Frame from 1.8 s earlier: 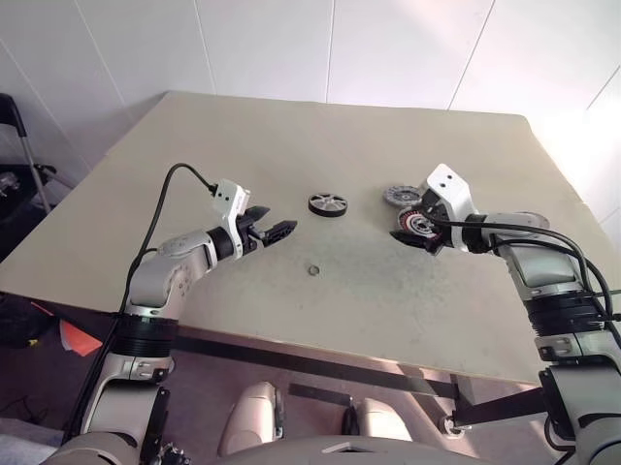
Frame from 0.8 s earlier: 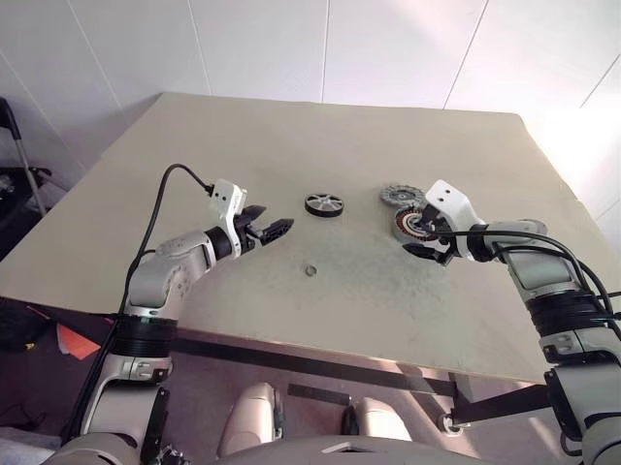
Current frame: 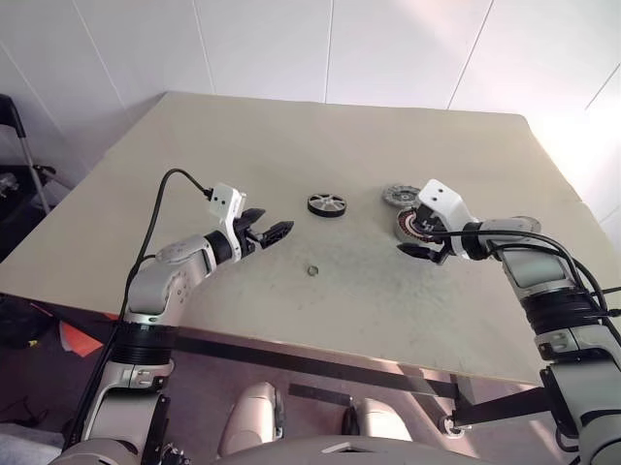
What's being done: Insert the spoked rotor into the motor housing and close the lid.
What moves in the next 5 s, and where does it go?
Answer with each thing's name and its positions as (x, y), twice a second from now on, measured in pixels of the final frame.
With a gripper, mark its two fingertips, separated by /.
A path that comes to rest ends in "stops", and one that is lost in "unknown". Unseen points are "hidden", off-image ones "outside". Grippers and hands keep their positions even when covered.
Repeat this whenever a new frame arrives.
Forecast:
motor housing with copper coils: (418, 227) (418, 227) (418, 227) (418, 227) (418, 227) (417, 227) (410, 227) (399, 236) (394, 253) (389, 257) (389, 257)
round grey ribbed lid: (404, 196) (404, 196) (404, 196) (404, 196) (404, 196) (405, 197) (397, 197) (381, 204) (375, 220) stops
left gripper: (294, 223)/(266, 210) (293, 223)/(265, 211) (293, 224)/(265, 212) (292, 225)/(264, 213) (289, 223)/(261, 212) (287, 222)/(258, 212) (286, 222)/(257, 211) (286, 222)/(258, 211) (287, 227)/(260, 214) (297, 252)/(275, 232) (317, 275)/(299, 247)
right gripper: (396, 246)/(411, 221) (400, 246)/(415, 221) (403, 247)/(417, 222) (404, 245)/(417, 222) (402, 249)/(415, 226) (404, 247)/(412, 228) (401, 244)/(408, 229) (393, 258)/(402, 239) (383, 259)/(394, 235) (366, 232)/(381, 202) (362, 219)/(381, 191)

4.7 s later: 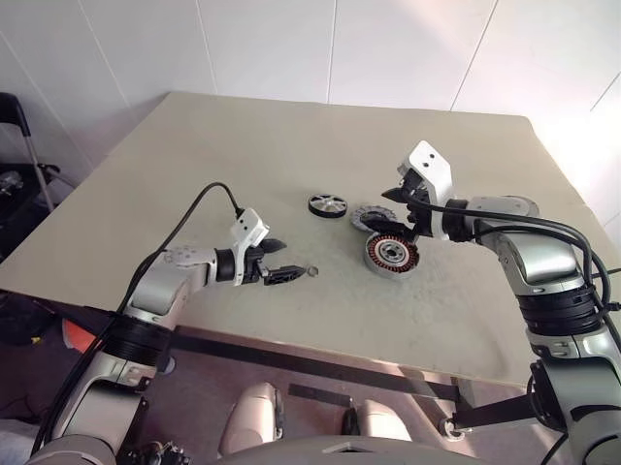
small metal ring: (312, 270) (312, 270) (312, 270) (311, 269) (307, 263) (311, 251) (332, 237) (366, 249) (392, 251) (390, 252) (387, 253)
left gripper: (307, 270)/(287, 245) (323, 278)/(307, 248) (320, 283)/(310, 247) (318, 278)/(310, 258) (312, 268)/(307, 260) (315, 253)/(311, 248) (337, 239)/(332, 234) (370, 252)/(366, 245) (396, 253)/(392, 247) (395, 255)/(392, 245) (376, 195)/(363, 180)
right gripper: (363, 223)/(380, 195) (361, 216)/(381, 189) (361, 213)/(382, 186) (362, 208)/(384, 181) (364, 206)/(385, 180) (363, 207)/(385, 180) (378, 191)/(400, 165) (403, 169)/(425, 145) (408, 173)/(429, 148) (409, 174)/(430, 149) (388, 189)/(412, 165)

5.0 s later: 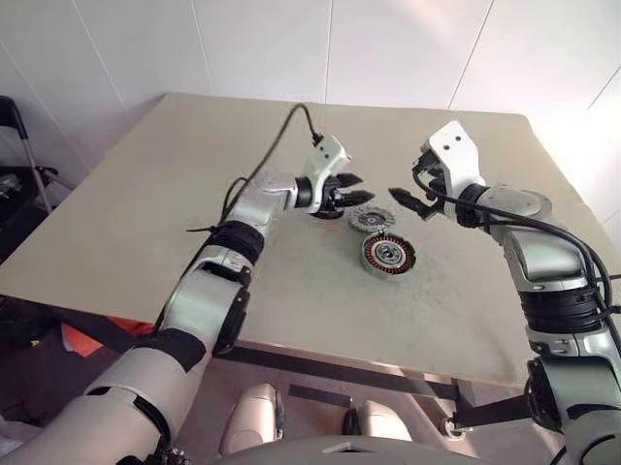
left gripper: (376, 195)/(363, 180) (322, 200)/(307, 188) (281, 217)/(265, 209) (281, 219)/(265, 211) (284, 223)/(269, 214) stops
right gripper: (388, 189)/(412, 165) (381, 229)/(401, 206) (382, 254)/(399, 232) (377, 250)/(392, 231) (376, 249)/(390, 230) (362, 256)/(376, 237) (364, 256)/(377, 239) (365, 254)/(375, 240) (367, 251)/(375, 241) (376, 250)/(382, 243) (387, 250)/(391, 245)

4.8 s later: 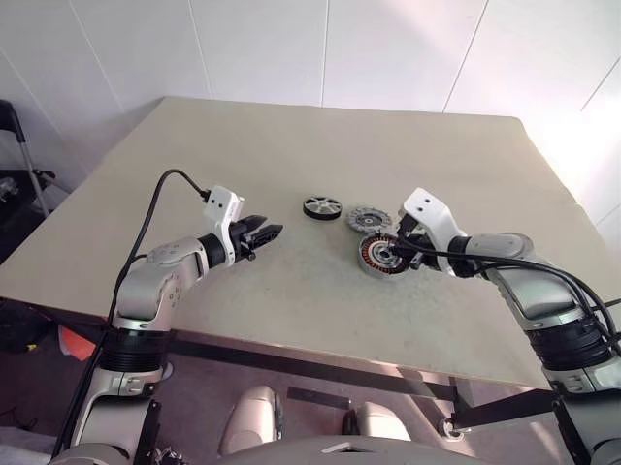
right gripper: (388, 249)/(393, 244) (384, 251)/(389, 246) (380, 253)/(385, 248) (382, 250)/(386, 245) (384, 246)/(388, 242) (380, 249)/(384, 245) (378, 240)/(382, 236) (380, 237)/(384, 233) (384, 245)/(387, 241) (383, 250)/(387, 246) (386, 244)/(390, 240)

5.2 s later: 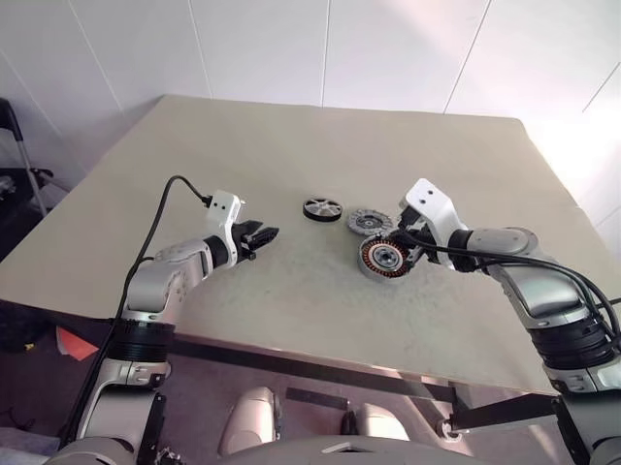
left gripper: (279, 229)/(263, 222) (278, 229)/(262, 223) (278, 229)/(262, 224) (277, 230)/(261, 224) (277, 231)/(261, 225) (277, 231)/(261, 225) (282, 231)/(265, 226) (286, 228)/(271, 224) (288, 223)/(274, 220) (301, 218)/(289, 215) (313, 213)/(304, 210)
right gripper: (388, 237)/(392, 233) (387, 253)/(391, 249) (386, 250)/(390, 247) (384, 248)/(388, 244) (383, 246)/(387, 242) (381, 244)/(385, 240) (382, 237)/(386, 233) (385, 249)/(389, 245) (385, 238)/(389, 234) (385, 234)/(389, 230) (385, 231)/(389, 227)

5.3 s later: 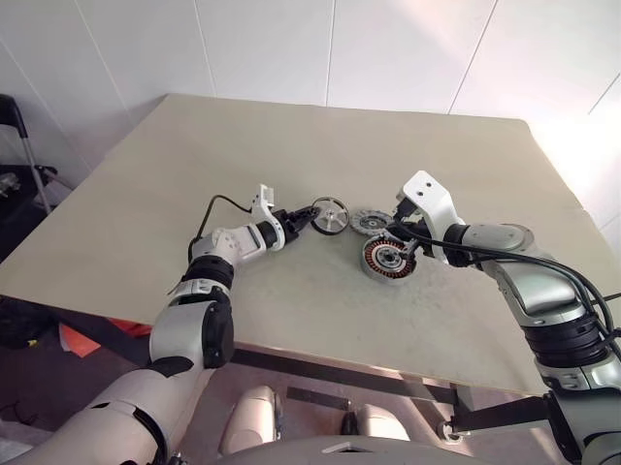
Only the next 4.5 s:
spoked rotor: (329, 216) (330, 214) (332, 212) (325, 208) (372, 227) (388, 245) (391, 254) stops
left gripper: (321, 210)/(313, 207) (323, 212)/(316, 208) (327, 213)/(321, 210) (318, 209)/(313, 206) (360, 227)/(356, 222) (377, 243)/(373, 238) (381, 252)/(377, 246) (365, 238)/(360, 232) (330, 219)/(324, 215) (300, 209)/(291, 206)
right gripper: (385, 229)/(389, 225) (386, 227)/(390, 223) (387, 225)/(391, 221) (395, 223)/(399, 219) (422, 211)/(426, 207) (436, 210)/(439, 206) (440, 211)/(443, 207) (429, 210)/(433, 206) (406, 223)/(410, 219) (384, 244)/(388, 240)

